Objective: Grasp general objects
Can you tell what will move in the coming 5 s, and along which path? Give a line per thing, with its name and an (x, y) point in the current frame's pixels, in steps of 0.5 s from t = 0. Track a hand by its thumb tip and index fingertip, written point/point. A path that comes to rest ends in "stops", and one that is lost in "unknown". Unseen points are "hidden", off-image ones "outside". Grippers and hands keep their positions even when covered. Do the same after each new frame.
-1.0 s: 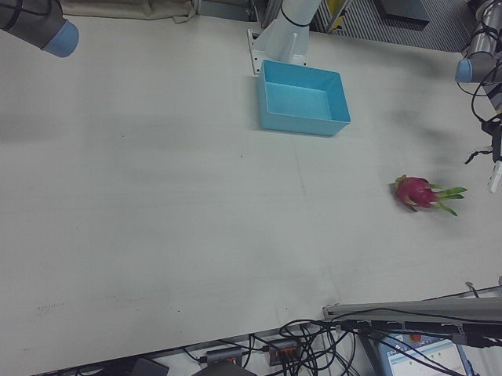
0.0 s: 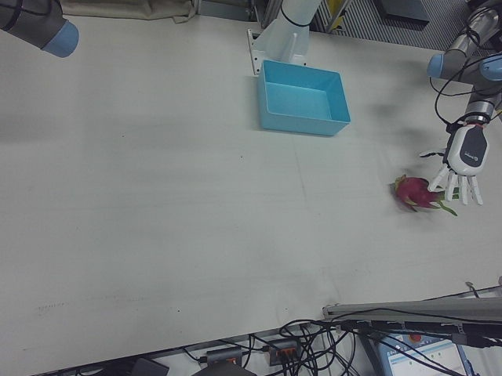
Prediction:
pink dragon fruit: (421, 193) (421, 193) (421, 193) (421, 193) (421, 193) (421, 193) (421, 193) (420, 192) (417, 187) (411, 179) (392, 163)
white five-fingered robot hand: (420, 156)/(430, 190) (410, 159)/(417, 194) (399, 162)/(404, 198) (394, 166)/(399, 203) (405, 173)/(413, 210) (410, 175)/(415, 211) (413, 177)/(413, 210) (414, 176)/(412, 208) (411, 172)/(410, 202) (406, 164)/(404, 194) (391, 148)/(382, 178)

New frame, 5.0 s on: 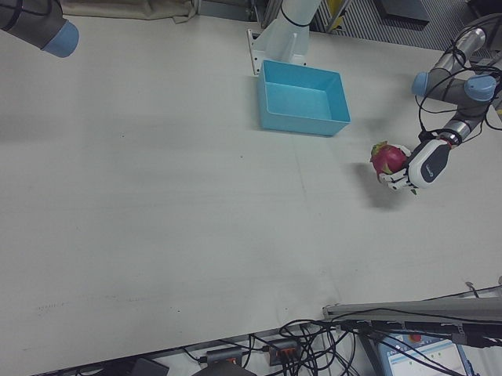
pink dragon fruit: (391, 162) (383, 133) (368, 106) (352, 78) (337, 74) (321, 81) (306, 89) (302, 95) (303, 100) stops
white five-fingered robot hand: (390, 147)/(380, 177) (389, 120)/(368, 145) (375, 95)/(352, 116) (361, 69)/(335, 88) (357, 58)/(328, 76) (358, 54)/(326, 74) (359, 50)/(324, 72) outside outside outside outside

